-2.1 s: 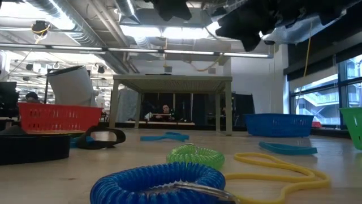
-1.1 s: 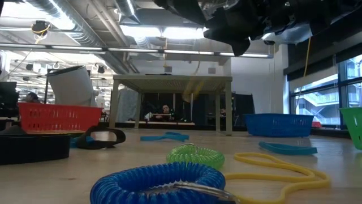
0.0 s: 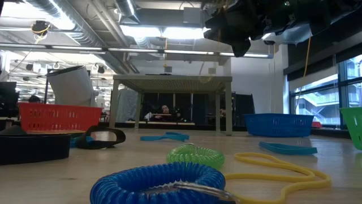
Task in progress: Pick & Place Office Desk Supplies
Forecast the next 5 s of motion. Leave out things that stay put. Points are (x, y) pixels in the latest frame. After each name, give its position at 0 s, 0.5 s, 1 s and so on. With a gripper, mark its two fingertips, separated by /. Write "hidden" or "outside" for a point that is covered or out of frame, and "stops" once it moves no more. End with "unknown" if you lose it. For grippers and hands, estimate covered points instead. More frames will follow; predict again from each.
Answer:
yellow rubber band: (212, 43) (219, 29) (224, 48) (227, 71) hidden hidden hidden hidden hidden hidden hidden
robot's left gripper: outside outside outside (194, 18)/(199, 23) (189, 25)/(192, 29) (189, 25)/(192, 29) (189, 25)/(192, 29) (189, 25)/(192, 29) (189, 27)/(192, 31) (189, 28)/(193, 32) (186, 28)/(189, 31)
robot's right gripper: (206, 27)/(204, 36) (205, 31)/(204, 33) (204, 37)/(204, 37) (216, 50)/(216, 50) outside outside outside outside outside (298, 6)/(279, 24) (280, 117)/(266, 117)

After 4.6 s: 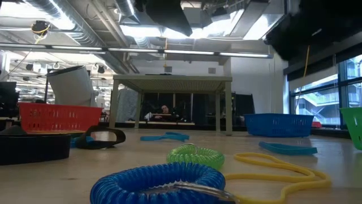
blue rubber band: (287, 148) (287, 148) (283, 142) (284, 148) (284, 148) (282, 148) (281, 148) (282, 149) (269, 122) (244, 69) hidden
robot's left gripper: (187, 30)/(191, 33) (185, 26)/(188, 29) (184, 25)/(188, 27) (184, 25)/(188, 27) (185, 26)/(188, 28) (185, 26)/(188, 28) (185, 26)/(188, 28) (184, 26)/(187, 28) (184, 25)/(187, 27) (181, 18)/(184, 22) (180, 18)/(183, 22)
robot's right gripper: (287, 40)/(271, 52) (278, 134)/(263, 131) (269, 148)/(255, 144) (266, 131)/(252, 128) (266, 150)/(253, 145) (261, 129)/(249, 127) (263, 150)/(251, 147) (257, 150)/(253, 149) (246, 119)/(245, 119) (214, 9)/(214, 10) outside

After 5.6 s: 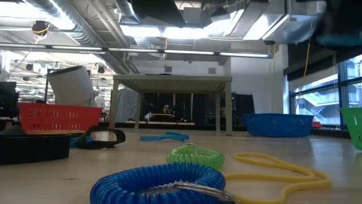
blue rubber band: (162, 138) (162, 138) (162, 138) (162, 138) (162, 138) (162, 138) (162, 138) (162, 138) (168, 110) (184, 38) (196, 13)
robot's left gripper: (180, 20)/(184, 24) (181, 22)/(184, 26) (181, 24)/(185, 29) (182, 26)/(185, 30) (185, 34)/(188, 37) (172, 108)/(171, 109) (165, 126)/(164, 128) (164, 150)/(162, 153) (172, 133)/(171, 133) (203, 29)/(203, 29) (208, 5)/(208, 5)
robot's right gripper: (334, 47)/(334, 47) outside outside outside outside outside outside outside outside/(359, 98) (279, 56)/(280, 58) (239, 1)/(237, 3)

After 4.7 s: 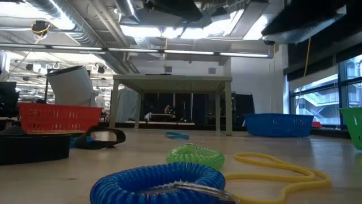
blue rubber band: (183, 25) (199, 8) (197, 2) hidden hidden hidden hidden hidden hidden (300, 43) hidden
robot's left gripper: (201, 17)/(201, 17) outside outside outside outside outside outside outside outside outside outside
robot's right gripper: (259, 31)/(260, 32) outside outside outside outside outside outside outside (231, 3)/(231, 3) (290, 49)/(290, 50) outside

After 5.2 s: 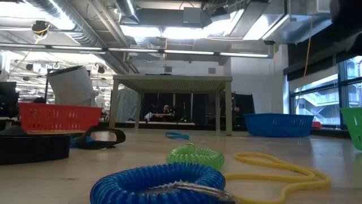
blue rubber band: (177, 135) (177, 135) (177, 135) (177, 135) (175, 135) (173, 134) (181, 122) (200, 90) (216, 6) (207, 9) (206, 6)
robot's left gripper: outside outside (203, 3)/(209, 2) (201, 80)/(203, 80) (188, 133)/(190, 136) (177, 146)/(180, 149) (179, 147)/(179, 147) (219, 69)/(219, 69) outside outside outside
robot's right gripper: outside outside outside outside outside outside outside (359, 85)/(347, 88) (259, 24)/(261, 27) (215, 4)/(213, 13) (210, 17)/(204, 26)

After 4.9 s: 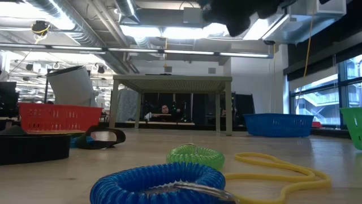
blue rubber band: (206, 5) (208, 14) (208, 6) (208, 7) (209, 8) (203, 15) (197, 21) (193, 26) (199, 24) (205, 21) (209, 20)
robot's left gripper: outside outside outside outside outside outside outside (206, 10)/(206, 9) outside outside outside
robot's right gripper: (212, 10)/(204, 21) (211, 33)/(206, 39) (202, 14)/(198, 23) (201, 11)/(197, 20) (201, 24)/(200, 31) outside/(198, 11) (208, 29)/(204, 35) (209, 26)/(204, 33) (202, 8)/(197, 18) stops

